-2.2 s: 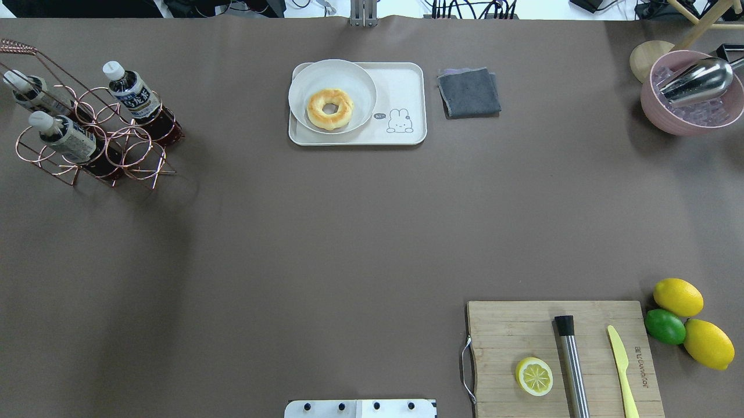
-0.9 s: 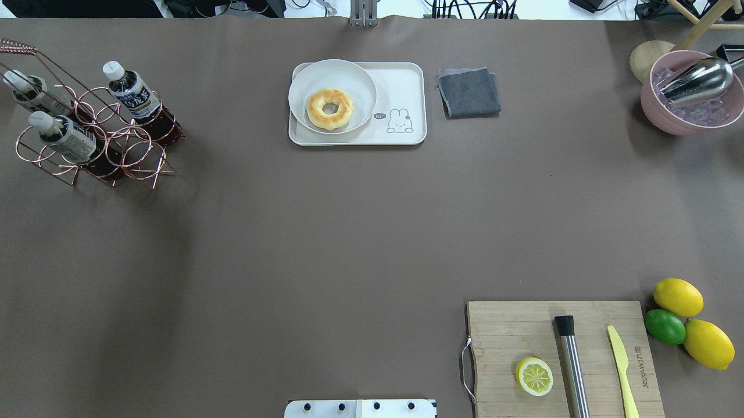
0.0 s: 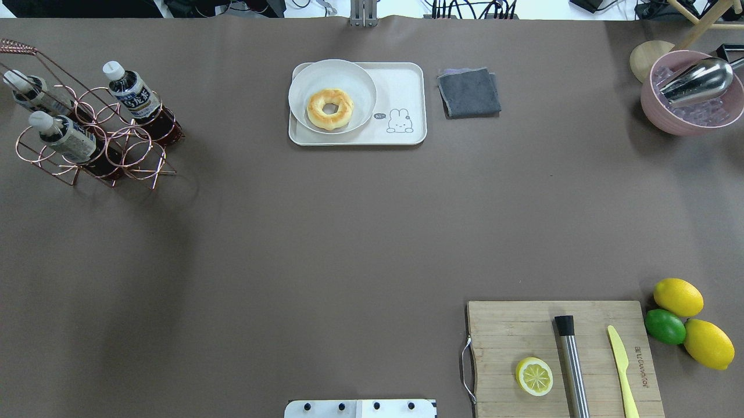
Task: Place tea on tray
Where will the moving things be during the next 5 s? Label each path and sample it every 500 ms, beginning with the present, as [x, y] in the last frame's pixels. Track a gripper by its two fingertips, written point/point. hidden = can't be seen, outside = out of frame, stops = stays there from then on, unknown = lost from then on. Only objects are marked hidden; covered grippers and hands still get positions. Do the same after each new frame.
tea bottle with white cap: [79, 147] [79, 147] [79, 147] [79, 147] [79, 147] [79, 147] [79, 147] [79, 147] [78, 147] [76, 142] [65, 124]
robot's left gripper: outside outside outside outside outside/[25, 167] [12, 141]/[58, 146] [29, 128]/[74, 134] [29, 125]/[70, 133] [39, 124]/[56, 128] [36, 121]/[52, 124] [20, 97]/[38, 101]

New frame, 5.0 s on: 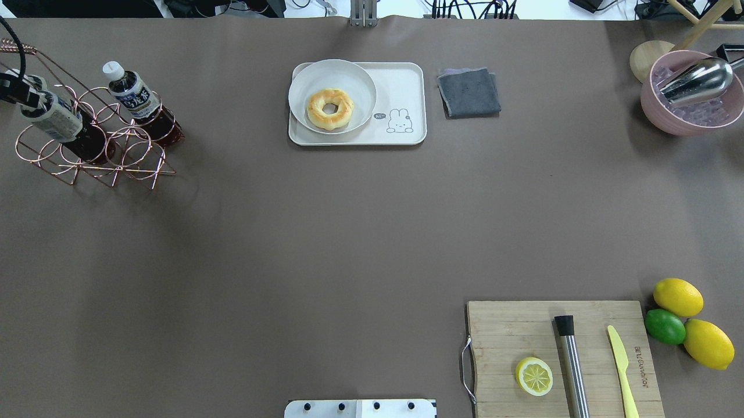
tea bottle with white cap: [66, 125] [43, 111] [23, 118] [61, 153] [166, 176] [276, 194] [342, 222] [355, 230] stops
robot's left gripper: [22, 99]/[39, 102] outside/[2, 79] outside outside/[8, 120] [123, 143]/[146, 143] [249, 169]/[271, 167] [327, 204]/[347, 202] [343, 216]/[362, 214] [335, 219]/[367, 215] [318, 210]/[375, 207] [251, 175]/[308, 181]

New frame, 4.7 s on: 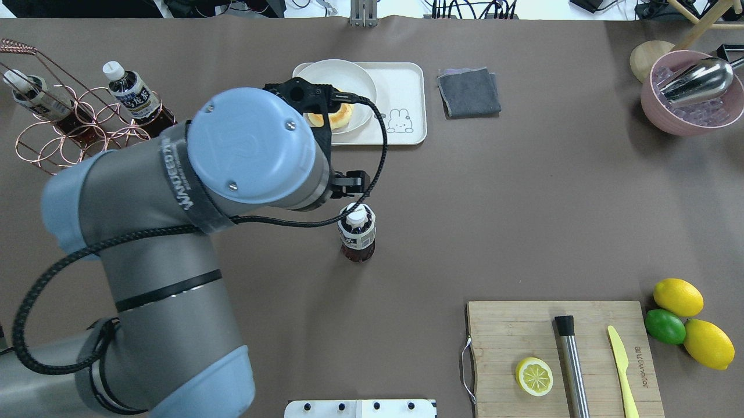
robot's left gripper: [294, 192]/[353, 193] [232, 168]/[288, 175] [178, 153]/[234, 157] [46, 151]/[107, 164] outside outside outside outside outside stops
robot's right gripper: outside outside [692, 65]/[738, 70] [605, 64]/[651, 70] [528, 74]/[582, 79] [450, 94]/[509, 100] [387, 140]/[446, 142] [351, 195]/[408, 195] [327, 210]/[383, 209] [326, 211]/[375, 211] [341, 209]/[370, 209]

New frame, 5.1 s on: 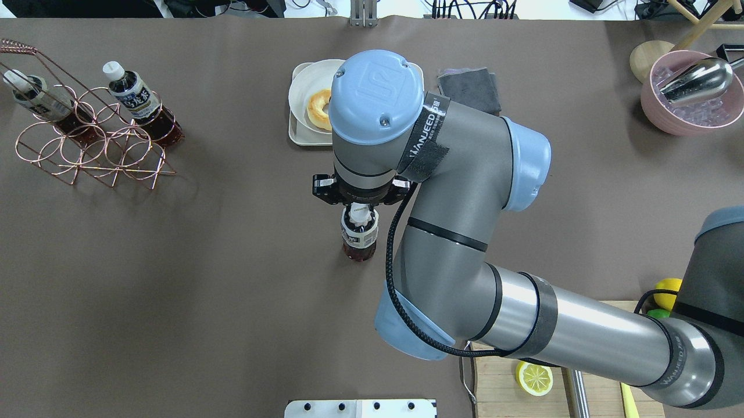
tea bottle with white cap: [359, 232] [371, 190] [384, 141] [397, 93] [408, 69] [413, 68] [407, 72] [401, 76] stops
robot's right gripper: [346, 208]/[366, 208] [350, 176]/[369, 176] [379, 110]/[399, 112] [381, 51]/[399, 53] [404, 27]/[421, 29] [407, 29]/[423, 31] [396, 35]/[411, 37] [392, 41]/[408, 43] [395, 43]/[411, 44] [382, 38]/[420, 41] [385, 36]/[436, 42]

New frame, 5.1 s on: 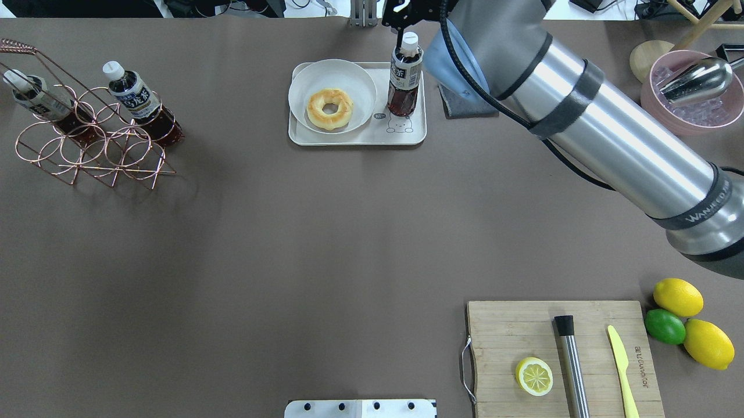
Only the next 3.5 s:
robot's right gripper: [395, 45]/[449, 51] [496, 102]/[553, 96] [667, 110]/[719, 93] outside outside outside outside outside

